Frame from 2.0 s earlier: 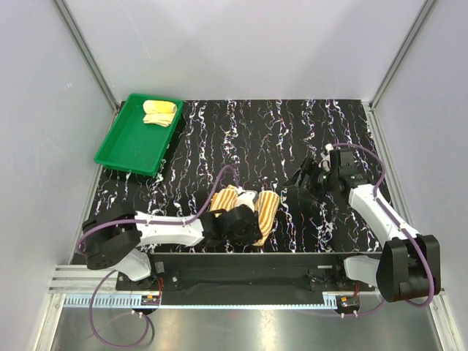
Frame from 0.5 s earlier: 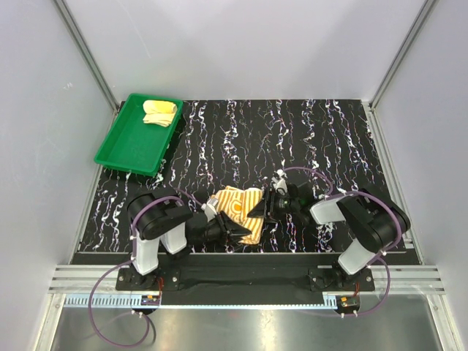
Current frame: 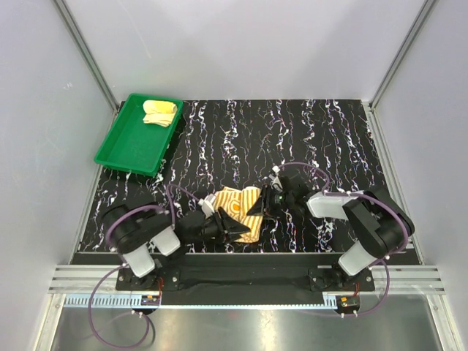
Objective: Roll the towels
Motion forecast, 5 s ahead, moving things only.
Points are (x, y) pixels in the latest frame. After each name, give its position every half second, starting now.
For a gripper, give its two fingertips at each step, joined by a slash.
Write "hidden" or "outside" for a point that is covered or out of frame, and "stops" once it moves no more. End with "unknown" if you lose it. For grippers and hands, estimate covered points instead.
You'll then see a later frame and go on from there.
orange-and-white striped towel: (238, 213) (250, 209) (249, 211) (251, 211) (251, 211) (249, 210) (248, 210) (246, 210) (243, 209) stops
robot's left gripper: (247, 233)/(250, 229) (244, 225)/(264, 227) (260, 227)/(281, 241) (261, 228)/(274, 239) (263, 232)/(268, 235) (254, 235)/(259, 238) (245, 230)/(249, 231) (243, 232)/(246, 232) (241, 231)/(243, 230) (236, 234)/(238, 233) (241, 235)/(242, 233)
robot's right gripper: (249, 214)/(253, 216) (261, 209)/(267, 211) (267, 213)/(273, 214) (267, 213)/(273, 214) (264, 213)/(278, 215) (279, 183)/(297, 189) (272, 192)/(287, 198) (262, 201)/(273, 208) (252, 205)/(262, 209) (245, 206)/(254, 210) (244, 207)/(254, 209)

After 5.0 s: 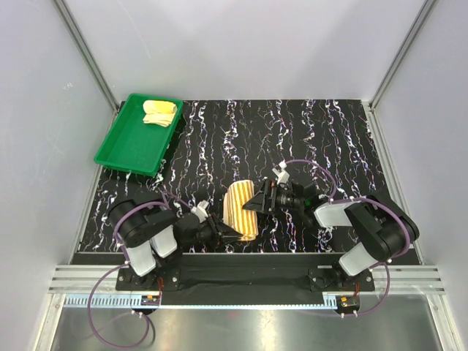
orange-and-white striped towel: (241, 210) (241, 207) (236, 205) (238, 204) (246, 182) (250, 162) (248, 152) (242, 150) (239, 162) (237, 168) (234, 170)
robot's left gripper: (241, 235)/(242, 233) (240, 231)/(241, 229) (239, 231)/(240, 229) (239, 240)/(245, 229) (240, 205)/(248, 202) (233, 188)/(246, 187) (232, 174)/(239, 175) (232, 168)/(236, 171) (229, 166)/(236, 168) (228, 165)/(234, 164) (232, 164)/(233, 164)
robot's right gripper: (244, 207)/(254, 209) (243, 211)/(251, 213) (238, 209)/(241, 211) (238, 210)/(239, 211) (249, 186)/(251, 186) (253, 171)/(256, 171) (249, 160)/(250, 160) (244, 157)/(245, 158) (240, 169)/(241, 170) (239, 176)/(240, 176) (237, 177)/(243, 178)

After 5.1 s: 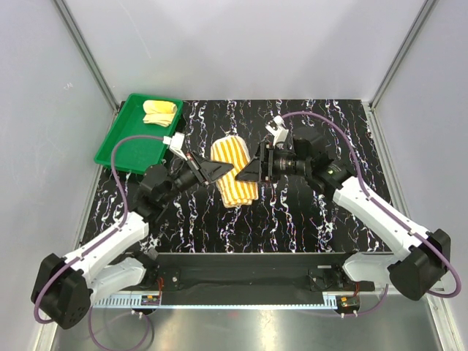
orange-and-white striped towel: (234, 170) (214, 157) (149, 133) (138, 149) (132, 153) (136, 146) (150, 132) (154, 123) (153, 121) (152, 123) (151, 125)
robot's left gripper: (230, 164)/(232, 164) (208, 150)/(211, 149) (143, 131)/(145, 128) (125, 143)/(128, 139) (114, 146)/(117, 141) (127, 146)/(129, 142) (142, 131)/(145, 127) (144, 121)/(146, 118) (148, 123)/(152, 113) (143, 135)/(148, 118) (135, 139)/(141, 121)
robot's right gripper: (236, 177)/(246, 178) (251, 171)/(268, 170) (253, 175)/(271, 175) (253, 181)/(271, 181) (249, 184)/(267, 184) (248, 186)/(266, 186) (248, 188)/(267, 187) (247, 190)/(266, 189) (246, 190)/(265, 189) (248, 189)/(266, 188) (251, 190)/(270, 189)

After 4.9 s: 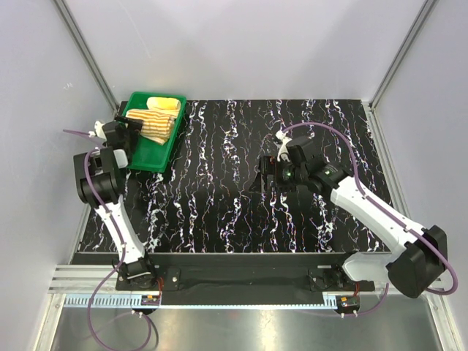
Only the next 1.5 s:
robot's left gripper: (136, 139)/(141, 121) (127, 137)/(136, 119) (114, 175)/(132, 159) (137, 188)/(161, 183)
robot's right gripper: (251, 189)/(270, 189) (255, 191)/(274, 190) (254, 193)/(271, 193) (257, 198)/(273, 196)

